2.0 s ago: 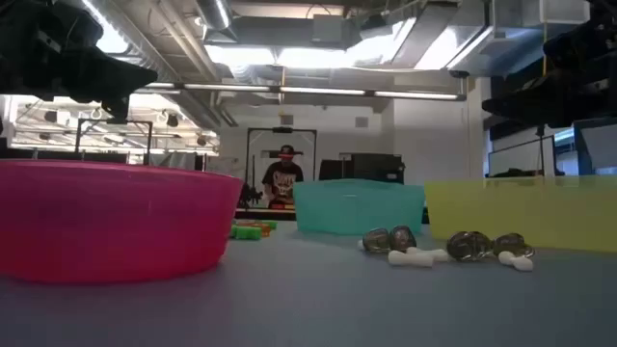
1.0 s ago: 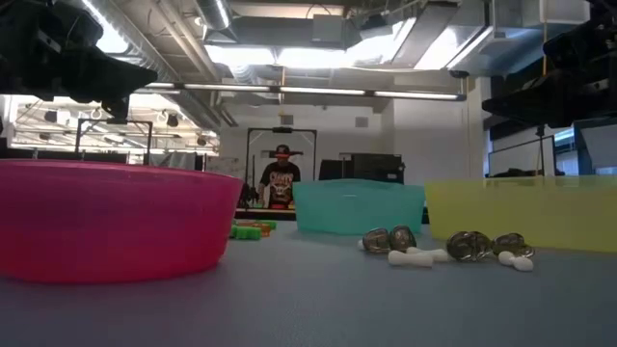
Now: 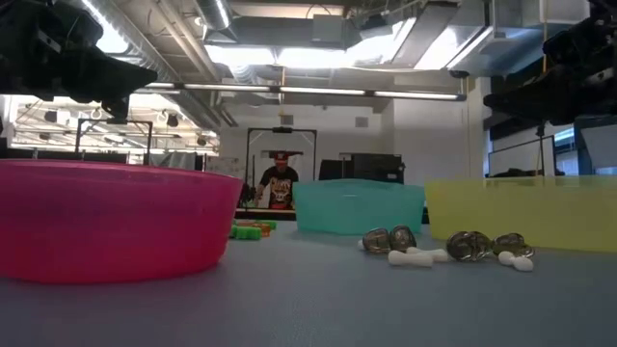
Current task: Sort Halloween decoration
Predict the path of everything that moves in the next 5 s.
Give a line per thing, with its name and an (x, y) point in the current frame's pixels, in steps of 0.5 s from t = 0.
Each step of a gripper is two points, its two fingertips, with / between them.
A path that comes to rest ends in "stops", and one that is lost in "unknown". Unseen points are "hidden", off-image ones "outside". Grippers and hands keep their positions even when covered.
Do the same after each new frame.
robot's right gripper: (487, 89)/(487, 89) outside/(495, 16) outside outside outside/(407, 10) (480, 79)/(452, 111) (513, 208)/(484, 207) (515, 227)/(487, 219) (520, 257)/(490, 243) (523, 262)/(492, 247) (517, 260)/(498, 251)

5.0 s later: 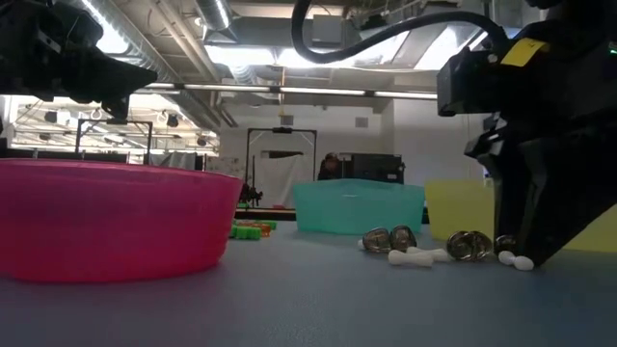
silver skull ring: (512, 246) (509, 243) (506, 239) (502, 236) (498, 165) (500, 130) (510, 133) (522, 144) hidden hidden hidden
robot's left gripper: (154, 74)/(154, 74) (154, 74)/(154, 74) (154, 74)/(154, 74) (154, 74)/(154, 74) (154, 74)/(154, 74) (154, 74)/(154, 74) (154, 74)/(154, 74) (155, 67)/(155, 67) (163, 46)/(155, 35) (187, 25)/(182, 13) (244, 63)/(242, 56)
robot's right gripper: (517, 260)/(498, 251) (513, 259)/(497, 252) (514, 260)/(498, 253) (503, 225)/(487, 221) (493, 140)/(478, 140) (518, 132)/(504, 128) (523, 138)/(510, 130) (530, 146)/(517, 137) (537, 151)/(511, 133) (536, 152)/(509, 133) (529, 155)/(503, 136)

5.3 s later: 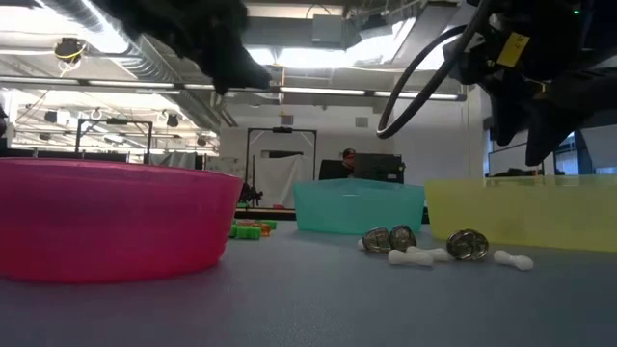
small green toy: hidden hidden hidden hidden hidden hidden hidden hidden (294, 145) (310, 144) (326, 144)
robot's left gripper: (275, 94)/(274, 88) (265, 172)/(265, 170) (241, 207)/(237, 206) (241, 207)/(237, 207) (234, 226)/(230, 226) (231, 228)/(230, 228) (230, 220)/(229, 220) (235, 200)/(234, 199) (301, 142)/(301, 142) (335, 94)/(335, 94) (334, 144)/(335, 144)

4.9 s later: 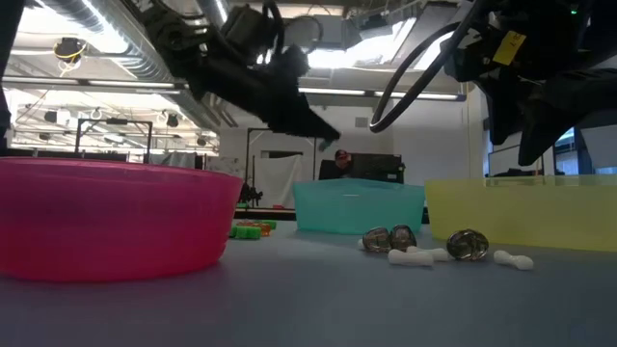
robot's right gripper: (521, 155)/(497, 136) (521, 156)/(496, 136) (495, 116)/(475, 104) (470, 60)/(445, 73) (489, 132)/(449, 132) (493, 201)/(447, 190) (484, 224)/(440, 208) (480, 237)/(438, 225) (486, 238)/(444, 228) (475, 235)/(451, 229) (474, 235)/(451, 229)

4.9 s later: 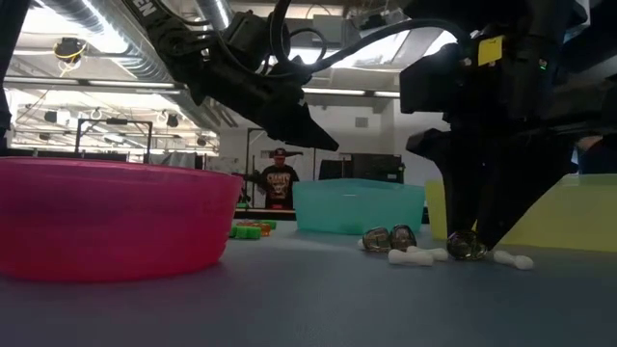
silver skull ring: (469, 244) (469, 244) (469, 244) (467, 244) (453, 221) (444, 175) (465, 131) (484, 125) (486, 127) hidden hidden
robot's left gripper: (334, 145)/(336, 144) (334, 145)/(336, 144) (334, 145)/(336, 144) (334, 145)/(336, 144) (334, 145)/(336, 144) (334, 145)/(335, 144) (334, 143)/(337, 142) (335, 143)/(337, 142) (333, 143)/(336, 143) (330, 145)/(335, 145) (334, 127)/(340, 126)
robot's right gripper: (474, 235)/(451, 229) (474, 235)/(451, 229) (474, 235)/(451, 230) (469, 234)/(456, 230) (467, 229)/(451, 226) (448, 159)/(435, 158) (486, 128)/(476, 123) (491, 119)/(482, 114) (490, 126)/(481, 121) (490, 130)/(472, 119) (488, 131)/(471, 120)

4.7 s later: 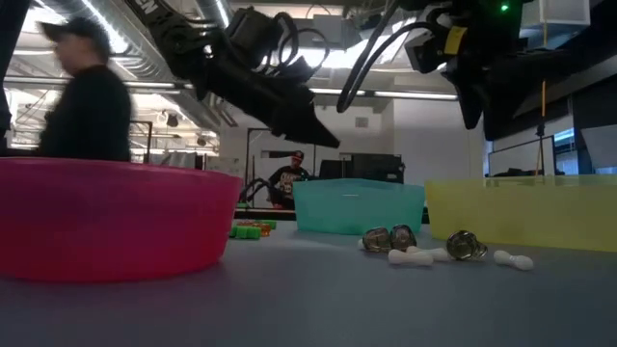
robot's left gripper: (334, 137)/(340, 136) (316, 125)/(316, 124) (269, 138)/(264, 131) (265, 180)/(260, 178) (275, 182)/(267, 183) (264, 214)/(256, 217) (258, 227)/(250, 230) (252, 230)/(246, 232) (250, 231)/(246, 232) (249, 231)/(246, 232) (251, 225)/(248, 226)
robot's right gripper: (489, 131)/(470, 120) (488, 131)/(471, 120) (488, 131)/(471, 120) (471, 134)/(457, 123) (469, 134)/(455, 124) stops

